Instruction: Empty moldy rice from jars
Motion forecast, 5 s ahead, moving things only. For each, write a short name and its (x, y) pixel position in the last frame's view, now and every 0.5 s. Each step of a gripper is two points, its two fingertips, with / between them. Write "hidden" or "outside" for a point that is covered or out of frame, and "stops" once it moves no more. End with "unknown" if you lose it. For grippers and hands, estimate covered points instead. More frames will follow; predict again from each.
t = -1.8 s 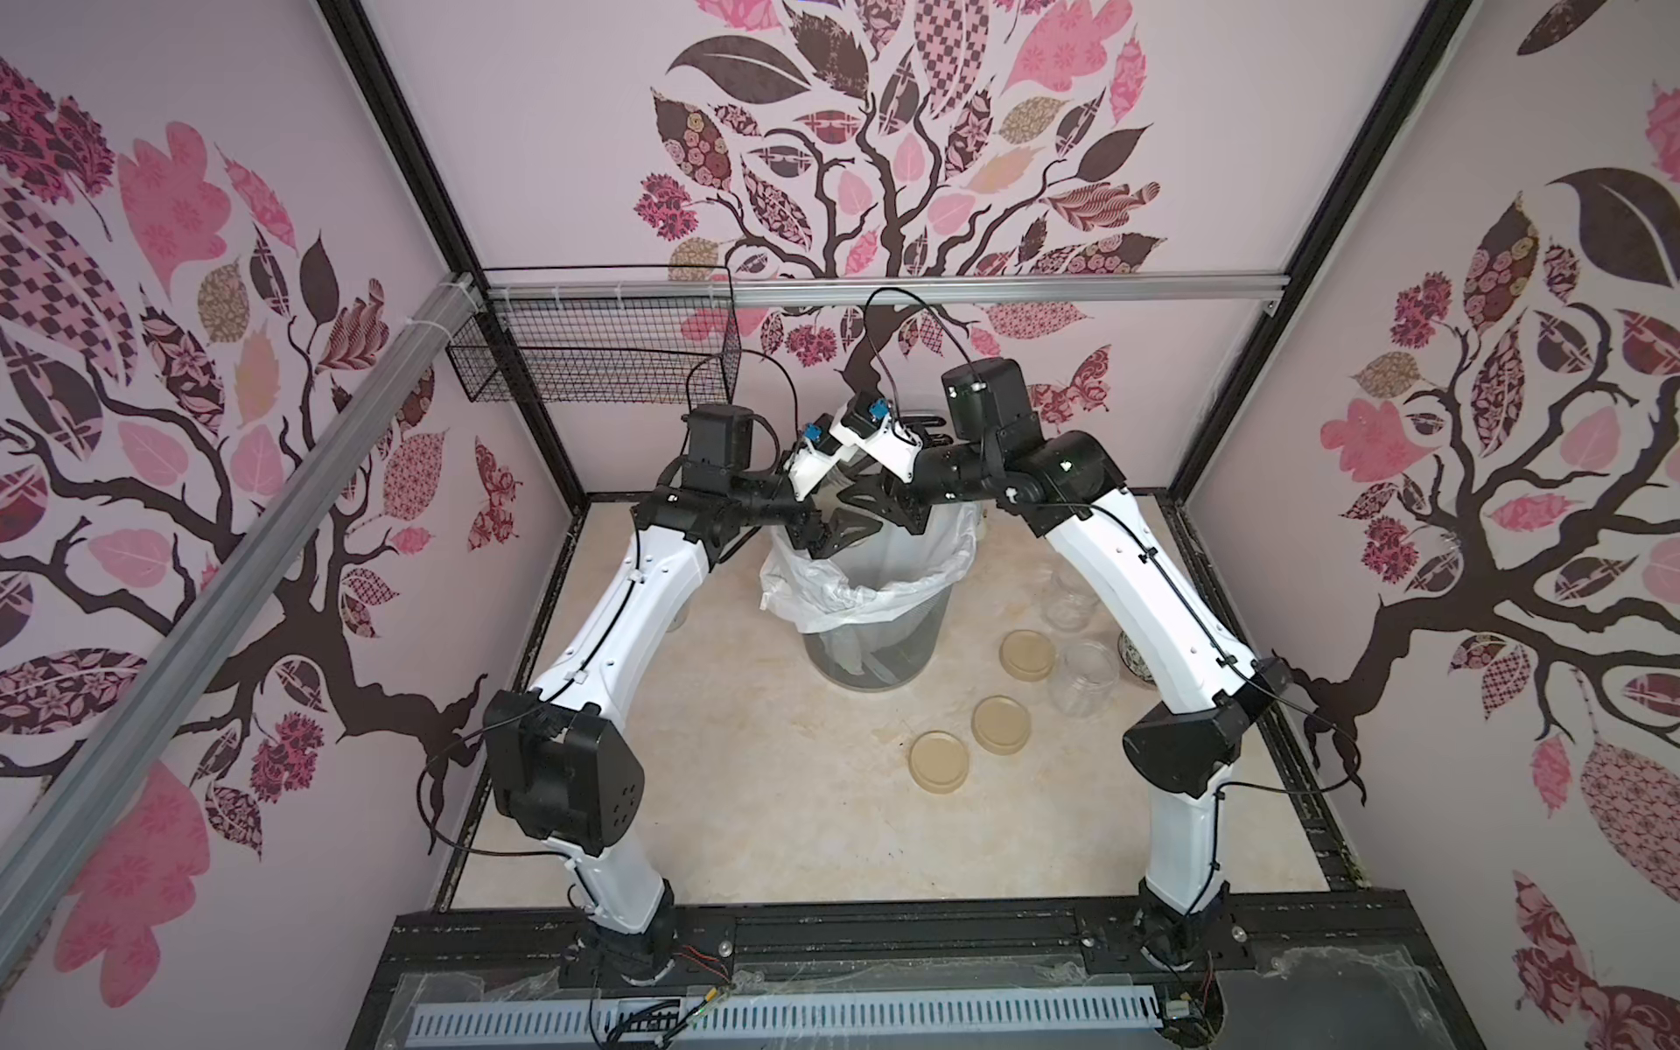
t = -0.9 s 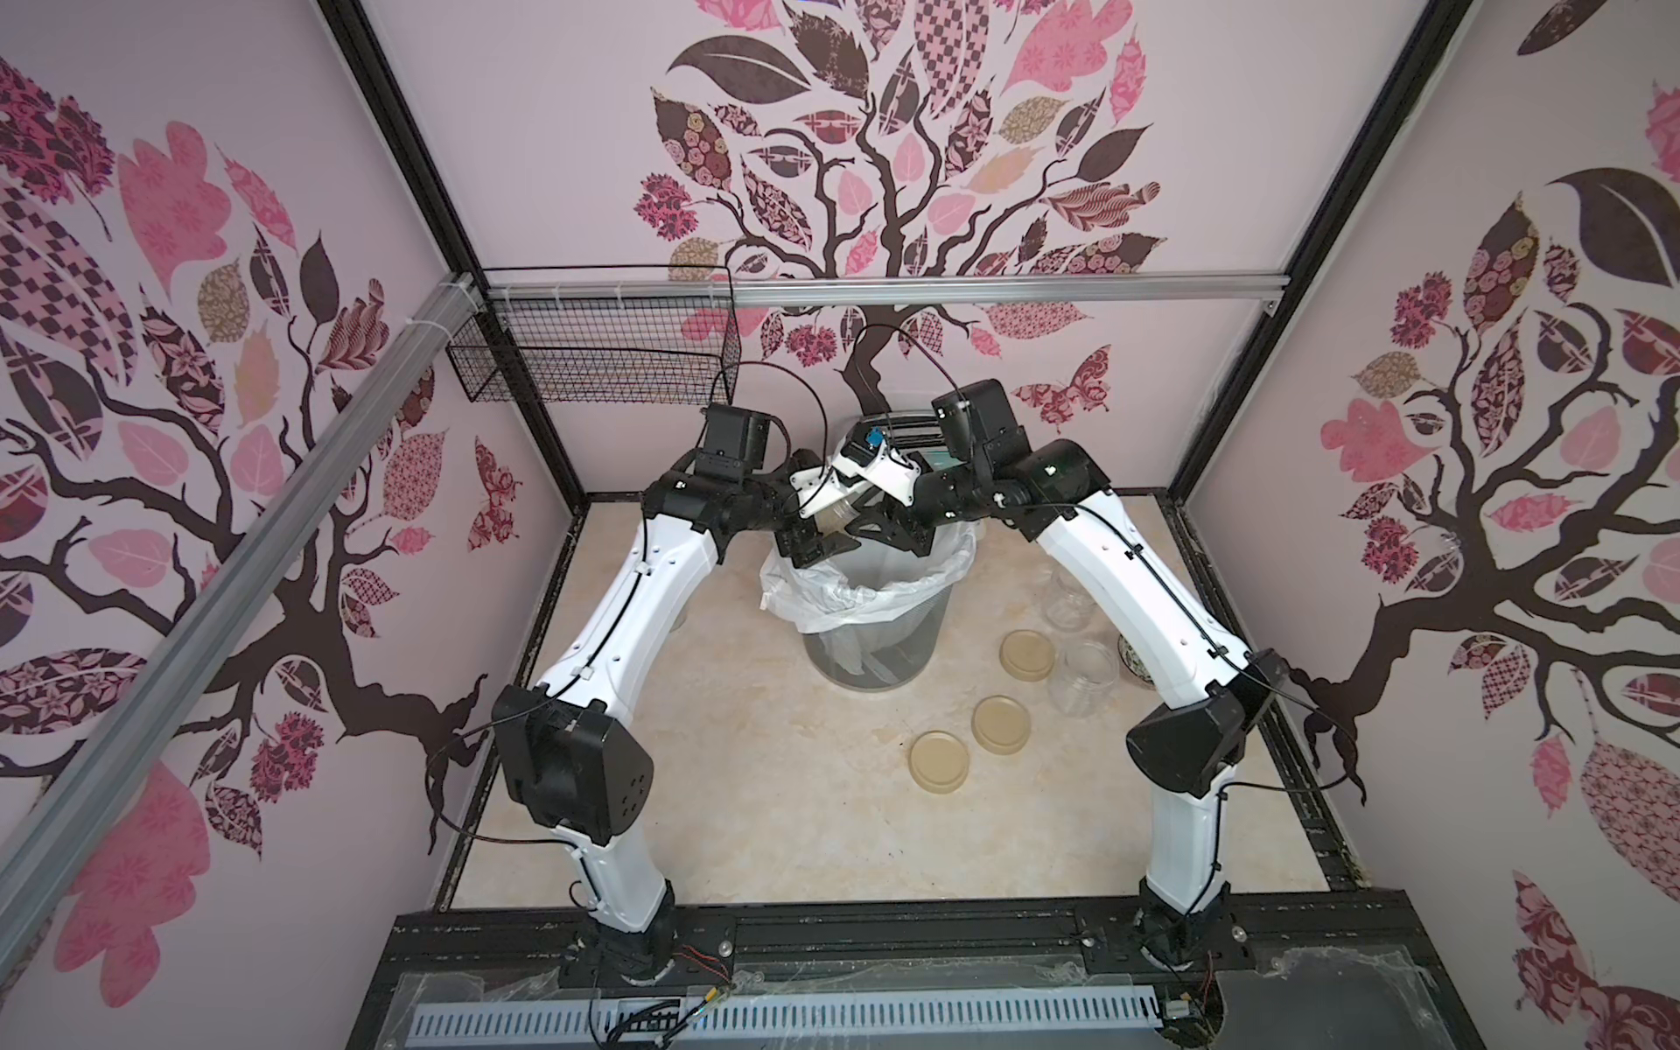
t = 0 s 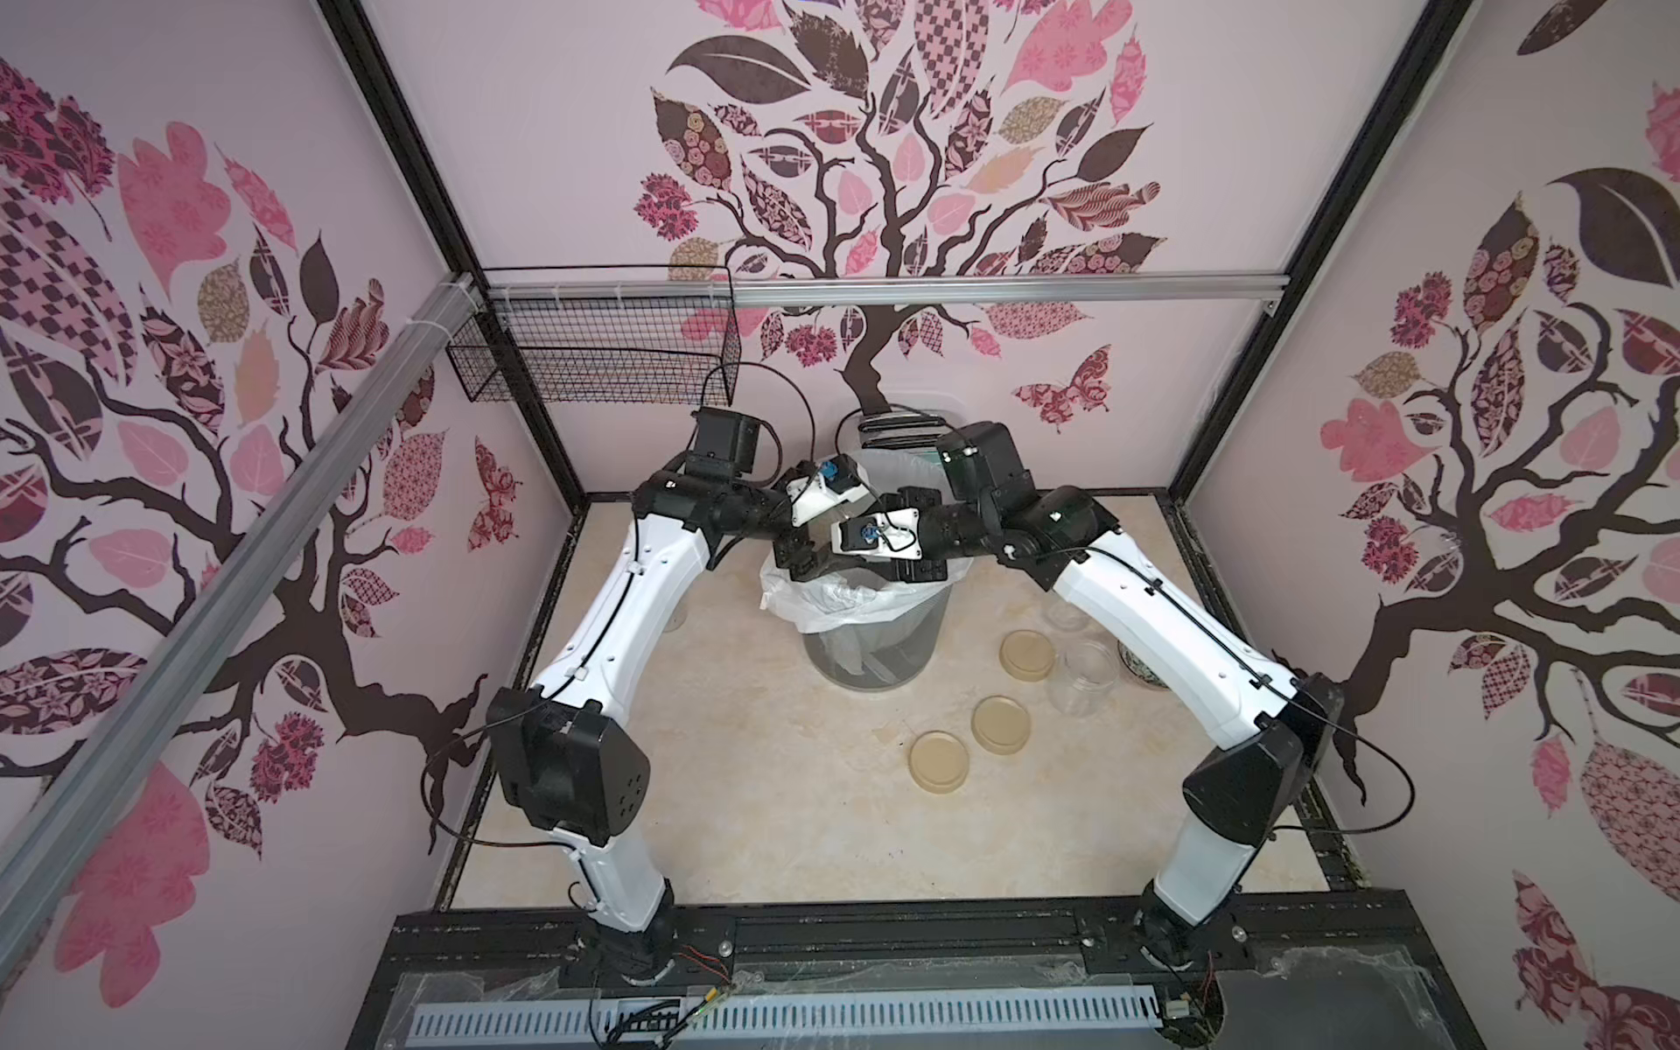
clear rice jar: (832, 530) (832, 535) (832, 534) (832, 533) (831, 530) (828, 518) (829, 501) (835, 488) (843, 480) (848, 472) (856, 475)
robot's left gripper: (845, 497)/(858, 555) (844, 502)/(853, 563) (844, 496)/(850, 560) (845, 481)/(857, 554) (831, 477)/(849, 550) (824, 463)/(844, 538) (803, 430)/(838, 505) (786, 415)/(846, 462) (787, 440)/(826, 420) (816, 494)/(824, 438) (846, 494)/(844, 435)
robot's right gripper: (860, 566)/(856, 524) (863, 559)/(858, 539) (862, 557)/(858, 542) (858, 556)/(856, 543) (854, 551)/(853, 538) (851, 543)/(851, 531) (857, 541)/(857, 531) stops

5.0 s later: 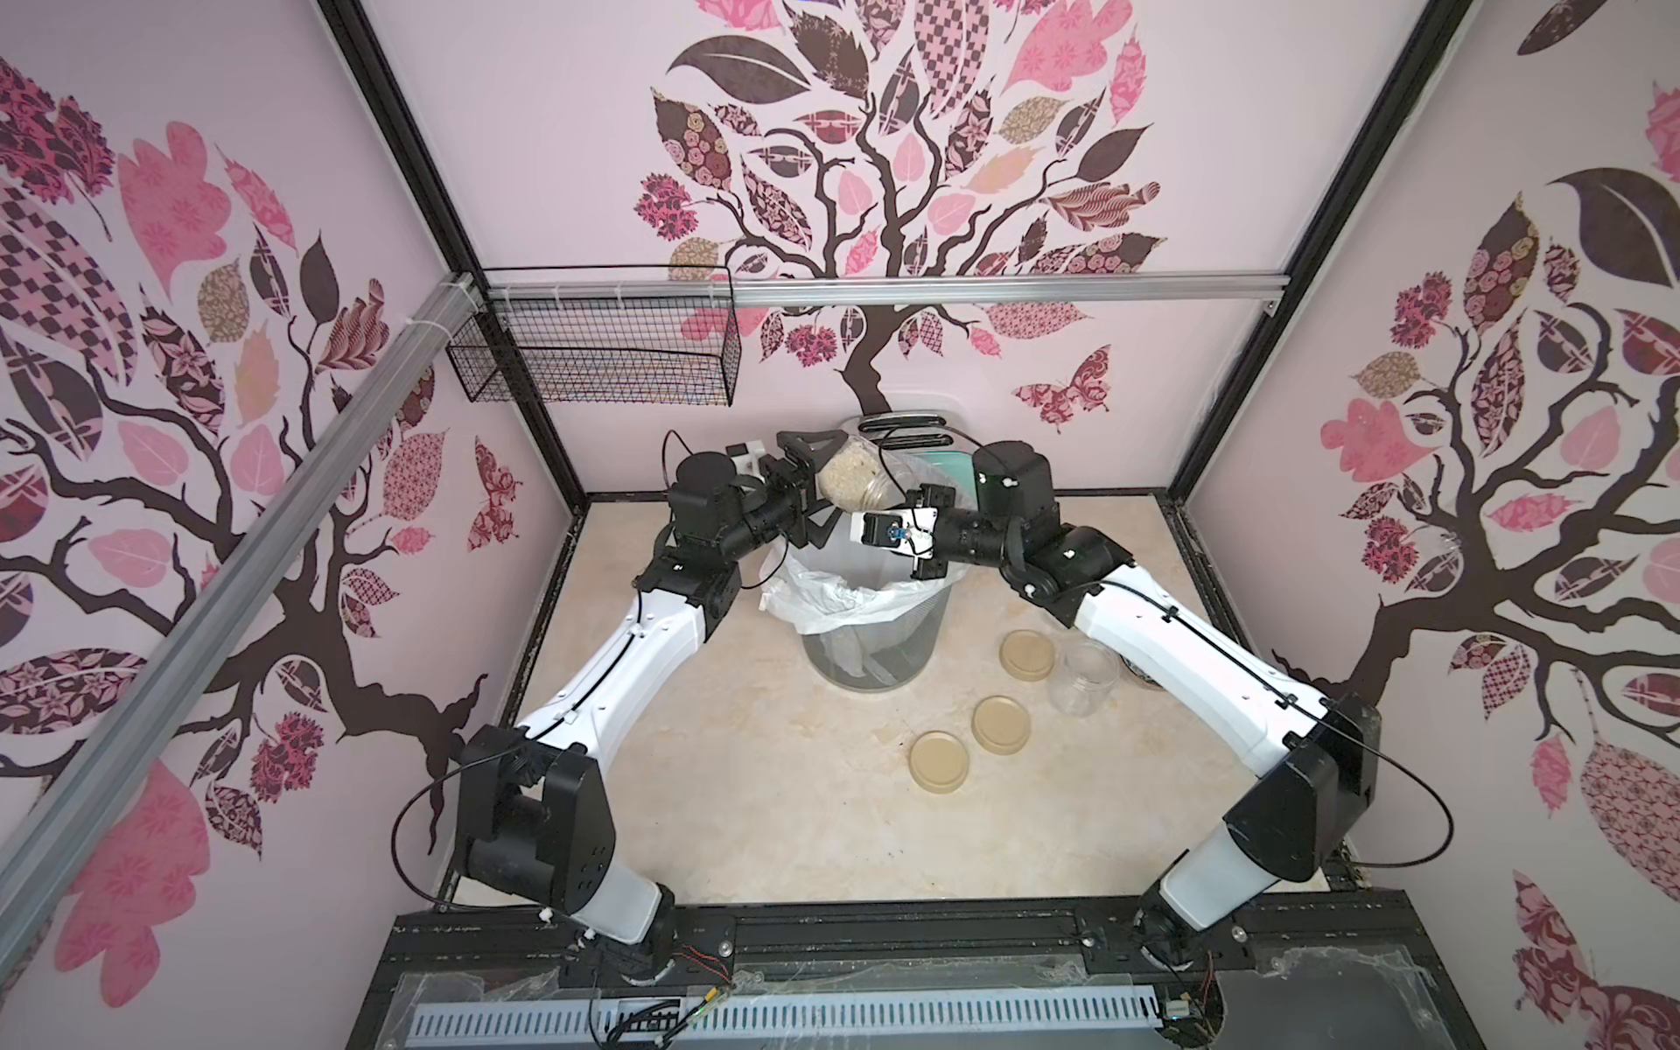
robot's left gripper: (846, 494)/(844, 435) (877, 493)/(874, 438) (872, 490)/(869, 437) (846, 487)/(844, 434) (833, 482)/(849, 437) (831, 477)/(856, 439) (830, 472)/(863, 440) (830, 470)/(866, 442) (825, 468)/(866, 448) (829, 460)/(874, 446) (839, 458)/(890, 460)
robot's right gripper: (859, 528)/(860, 517) (860, 529)/(861, 518) (861, 541)/(865, 507) (877, 557)/(896, 472) (944, 515)/(1011, 449) (983, 592)/(1049, 558) (990, 648)/(1050, 631) (984, 666)/(1041, 651) (985, 672)/(1040, 656) stops

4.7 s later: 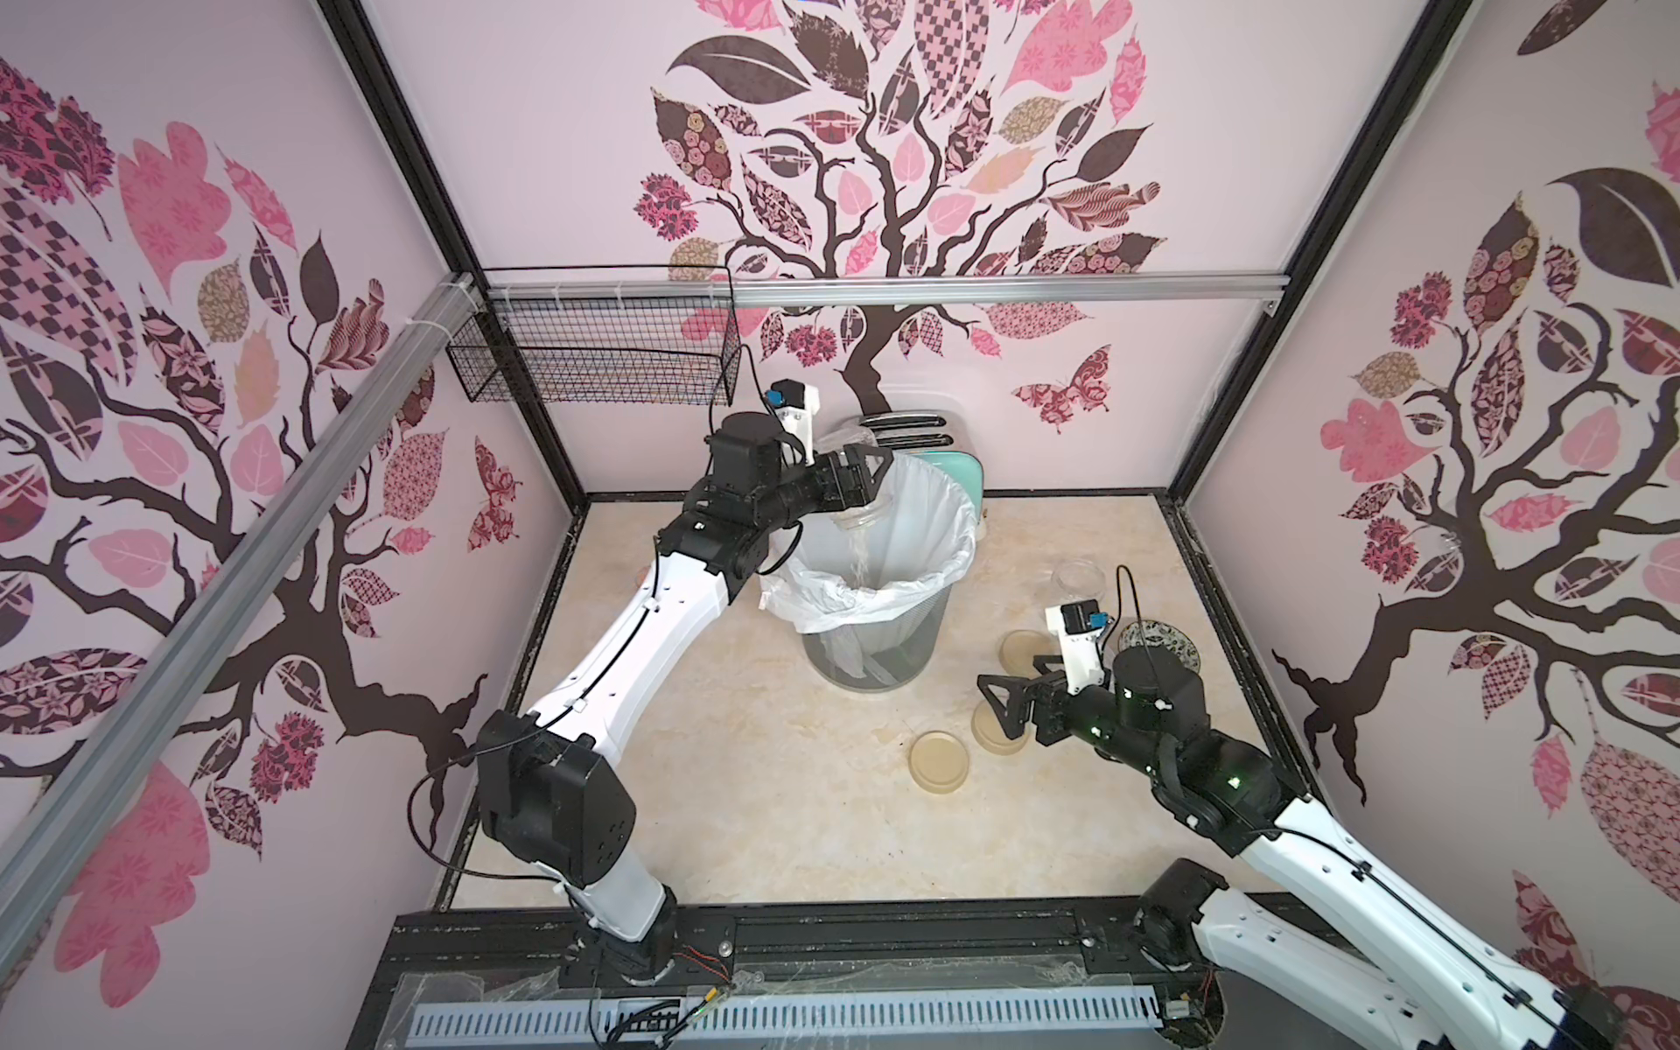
clear rice jar: (848, 480) (857, 474) (866, 468) (872, 461) (873, 453) (874, 445) (879, 449) (866, 441) (830, 438) (824, 463) (849, 484)
robot's left gripper: (838, 460)/(885, 453) (831, 459)/(884, 466) (855, 450)/(915, 477) (845, 437)/(907, 462) (850, 433)/(913, 456) (848, 425)/(912, 447) (846, 426)/(910, 449) (840, 425)/(903, 444) (808, 427)/(869, 433) (795, 440)/(817, 406) (849, 472)/(841, 428)
robot's right gripper: (979, 680)/(1033, 661) (980, 687)/(1033, 669) (977, 687)/(1031, 670) (975, 688)/(1028, 670) (976, 685)/(1030, 668) (979, 685)/(1032, 667) (981, 686)/(1034, 668) (980, 686)/(1033, 672) (978, 687)/(1031, 673) (981, 649)/(1034, 636) (938, 561)/(972, 539)

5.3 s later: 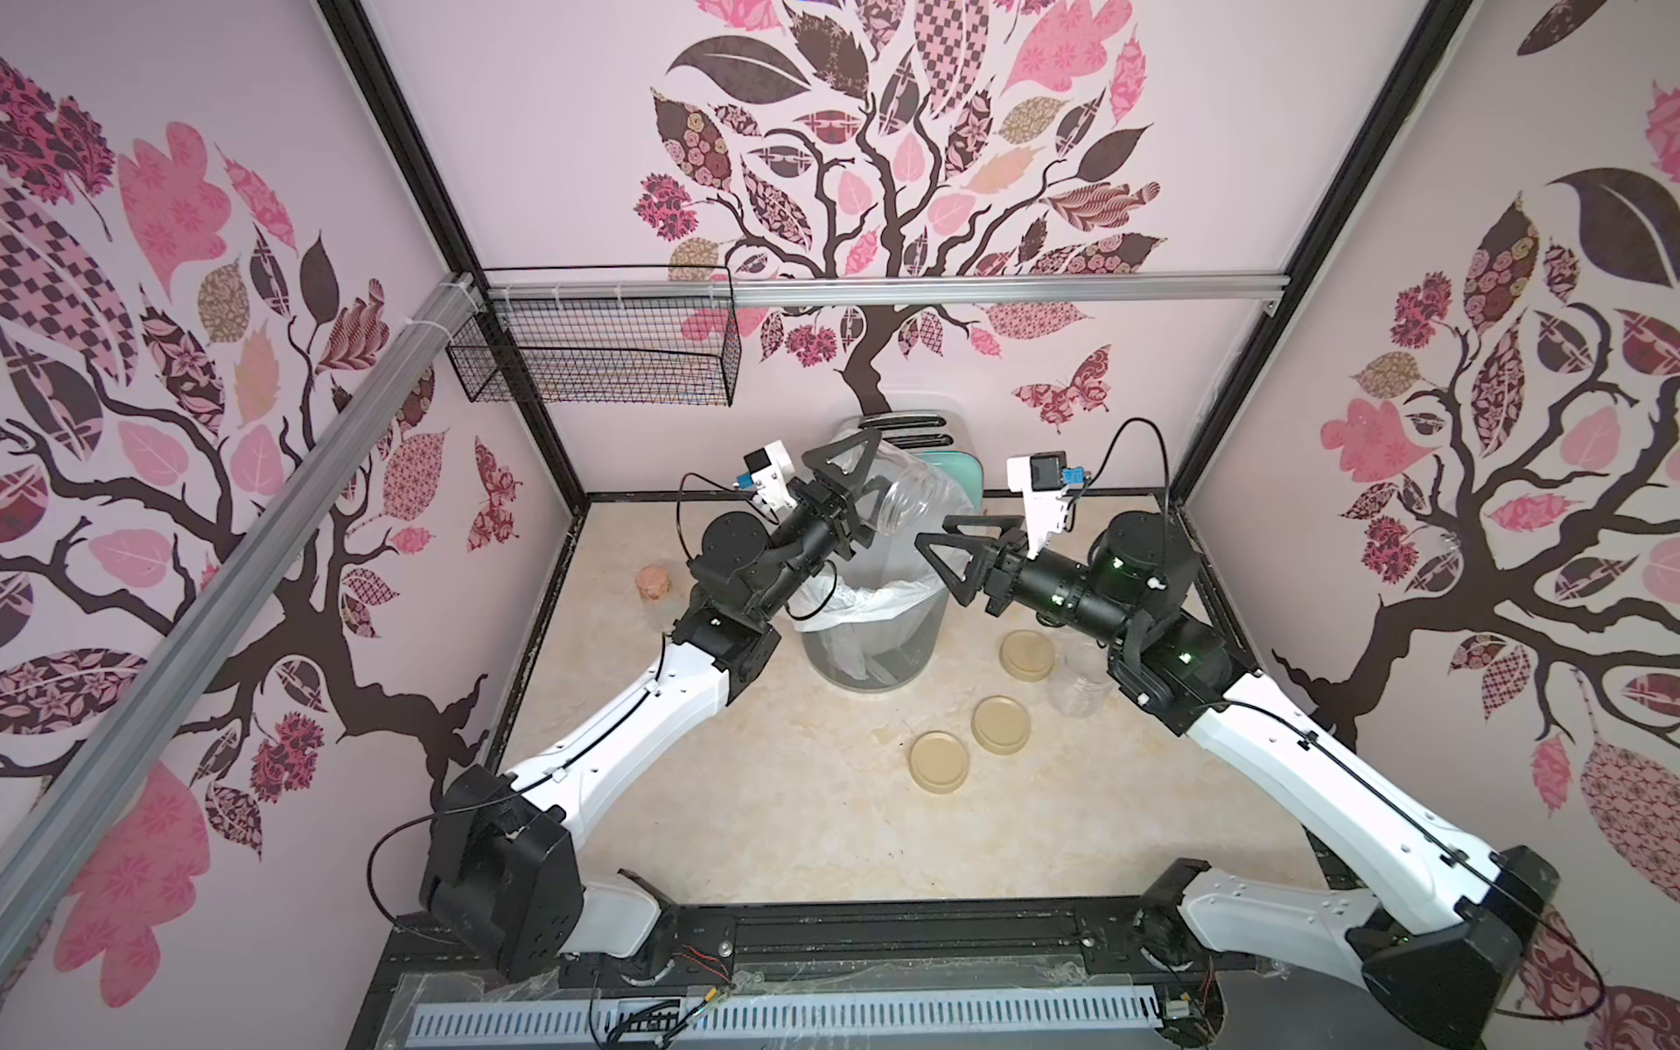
clear rice jar: (874, 496) (890, 502) (901, 504) (914, 501) (957, 487) (1046, 483) (1056, 523) (1015, 559) (999, 567) stops
robot's left gripper: (885, 477)/(876, 434) (902, 486)/(896, 444) (920, 487)/(914, 448) (923, 486)/(916, 448) (891, 498)/(892, 454) (772, 470)/(785, 430) (690, 521)/(729, 494) (677, 566)/(726, 541) (673, 576)/(722, 551) stops
robot's right gripper: (917, 539)/(943, 523) (908, 524)/(929, 510) (908, 513)/(920, 506) (907, 507)/(912, 504) (916, 513)/(921, 510) (1031, 476)/(1038, 475) (1023, 530)/(1030, 532) (994, 557)/(1001, 559) (981, 565)/(988, 566) (977, 574)/(984, 575) (967, 553)/(986, 556)

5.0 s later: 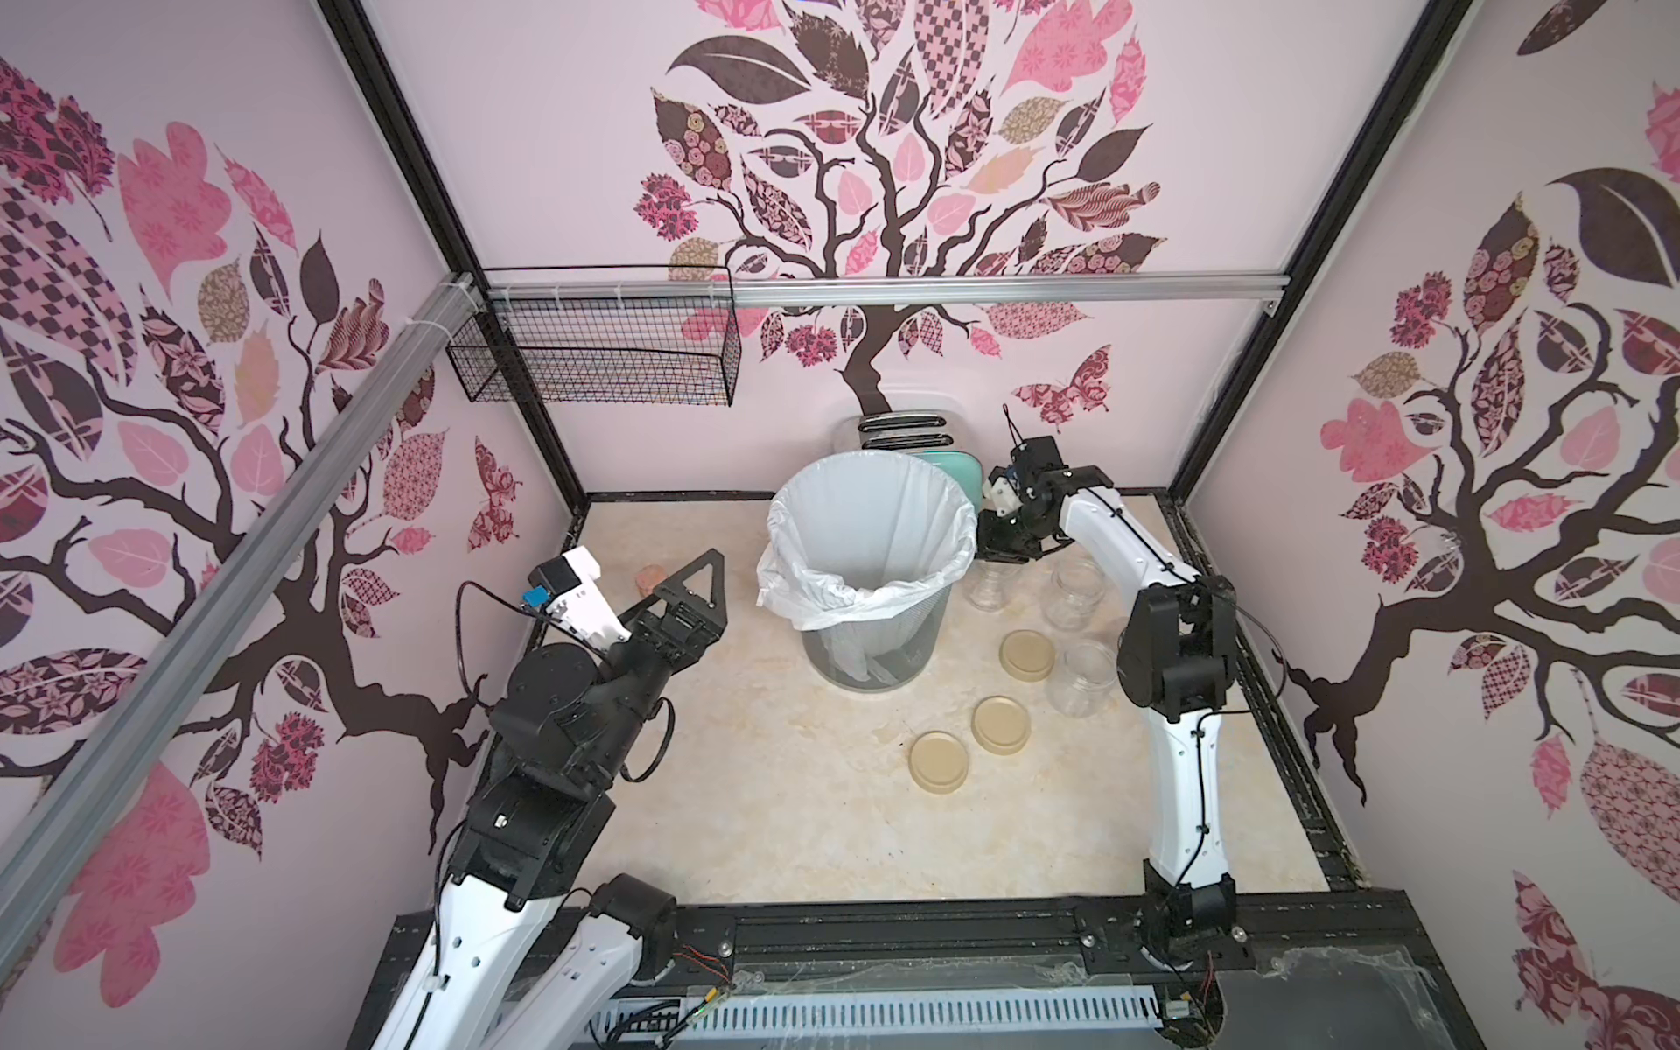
empty clear jar: (1082, 677) (1082, 677) (1082, 677) (1080, 677) (1078, 677) (1058, 679) (1030, 682) (1027, 680) (1018, 678) stops
robot's left gripper: (680, 586)/(723, 555) (674, 587)/(720, 557) (619, 601)/(688, 575) (610, 667)/(683, 651) (592, 675)/(665, 652) (592, 675)/(665, 652) (592, 674)/(664, 651) (606, 670)/(673, 651) (631, 640)/(695, 630) stops
robot's right gripper: (967, 553)/(986, 556) (979, 528)/(1008, 530) (1057, 522)/(1122, 526) (1087, 642)/(1155, 652) (1120, 605)/(1180, 627) (1065, 627)/(1104, 652) (1032, 612)/(1075, 630) (1072, 645)/(1127, 655) (1053, 634)/(1111, 633) stops

